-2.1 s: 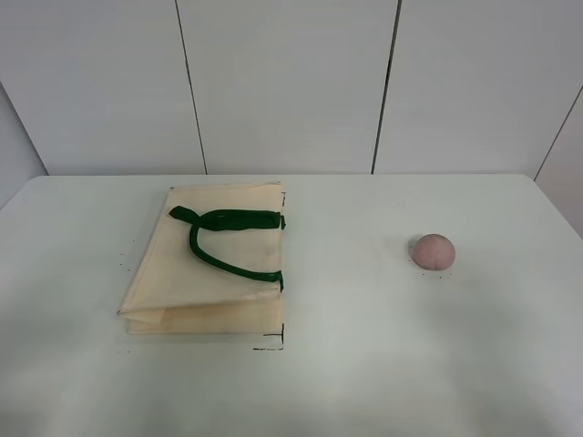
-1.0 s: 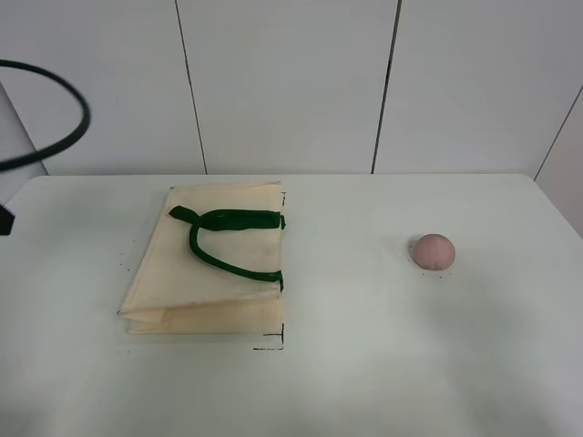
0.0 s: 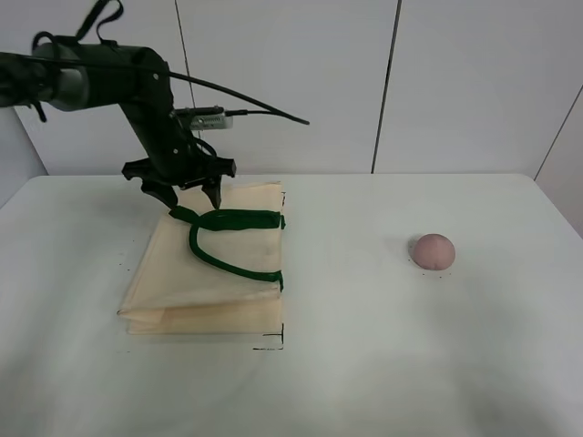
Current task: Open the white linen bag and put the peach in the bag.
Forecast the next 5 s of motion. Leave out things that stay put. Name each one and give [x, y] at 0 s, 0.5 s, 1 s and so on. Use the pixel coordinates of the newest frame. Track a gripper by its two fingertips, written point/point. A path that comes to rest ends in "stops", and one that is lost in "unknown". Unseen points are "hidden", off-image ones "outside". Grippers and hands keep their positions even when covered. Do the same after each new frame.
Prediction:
white linen bag with green handles: [211, 259] [211, 259] [211, 259] [211, 259] [210, 255] [207, 242] [206, 235] stops
left gripper: [173, 208]/[217, 208] [177, 241]/[218, 242] [184, 253]/[211, 254] [193, 243]/[202, 243] [184, 191]/[194, 191] [172, 102]/[182, 104] [161, 76]/[171, 79] stops
right gripper: outside outside outside outside outside outside outside [483, 248]/[560, 247] [428, 233]/[485, 231] [411, 241]/[465, 235] [408, 257]/[457, 252]

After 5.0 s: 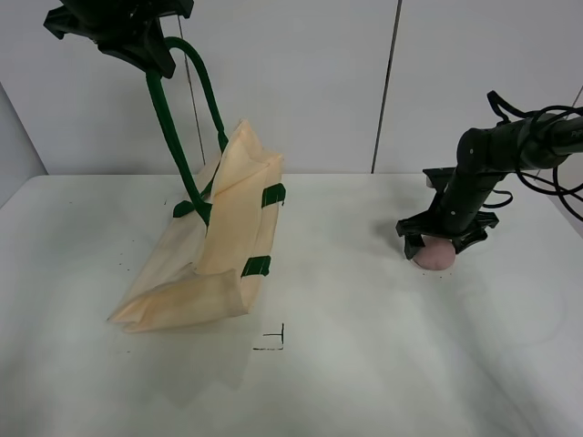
white linen bag with green handles: [206, 235] [206, 235] [206, 235] [204, 236] [195, 240] [203, 243] stops
pink peach: [434, 252] [413, 233] [309, 161] [244, 207] [217, 226] [213, 248] stops
right gripper: [408, 259]/[456, 253] [403, 231]/[410, 234] [295, 143]/[302, 163] [228, 200]/[235, 215] [197, 230]/[208, 240] [210, 236]/[239, 236] [292, 230]/[343, 213] [406, 208]/[460, 203] [439, 212]/[496, 210] [479, 255]/[540, 254] [547, 353]/[581, 353]

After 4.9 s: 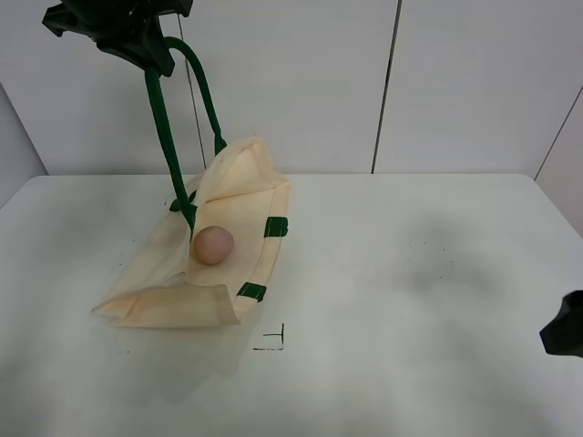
white linen bag with green handles: [205, 241] [205, 241] [206, 250] [206, 262] [207, 268] stops
left gripper: [159, 74]/[169, 76] [159, 74]/[169, 76] [164, 117]/[185, 119] [171, 178]/[206, 179] [159, 206]/[201, 207] [98, 208]/[143, 207] [54, 206]/[108, 205] outside outside outside outside

